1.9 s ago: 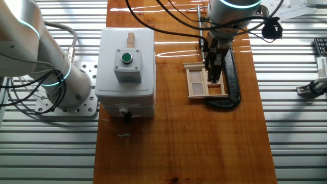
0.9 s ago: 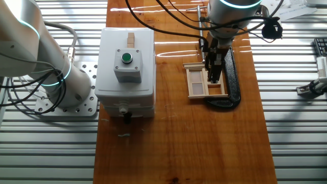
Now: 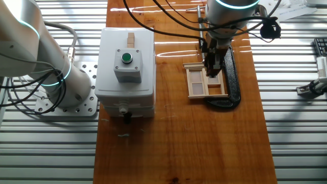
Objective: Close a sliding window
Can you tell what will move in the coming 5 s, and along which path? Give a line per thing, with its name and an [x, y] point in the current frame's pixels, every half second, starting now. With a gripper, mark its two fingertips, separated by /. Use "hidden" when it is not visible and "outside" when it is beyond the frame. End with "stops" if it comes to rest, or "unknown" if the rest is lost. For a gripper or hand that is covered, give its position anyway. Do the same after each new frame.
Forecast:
gripper: [208, 60]/[209, 74] [208, 66]/[208, 69] [208, 67]/[208, 67] [207, 67]/[207, 67] [207, 66]/[207, 66] [209, 70]/[209, 70] [210, 73]/[210, 73] [217, 74]/[217, 74] [216, 76]/[216, 76] stops

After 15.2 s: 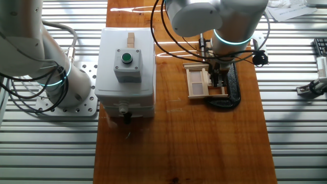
sliding wooden window sash: [214, 81] [214, 83] [214, 84] [214, 86] [214, 88] stops
gripper: [213, 83]/[213, 83] [213, 84]/[213, 84] [213, 85]/[213, 85] [213, 87]/[213, 87] [213, 88]/[213, 88] [213, 89]/[213, 89] [213, 90]/[213, 90] stops

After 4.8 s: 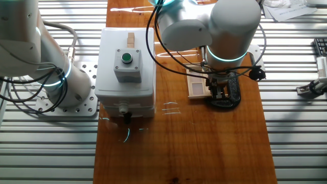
gripper: [213, 92]/[213, 92] [213, 92]/[213, 92] [213, 92]/[213, 92] [213, 92]/[213, 92] [213, 92]/[213, 92] [213, 95]/[213, 95] [213, 96]/[213, 96] [215, 93]/[215, 93] [218, 89]/[218, 89] [220, 87]/[220, 87] [223, 73]/[223, 73]

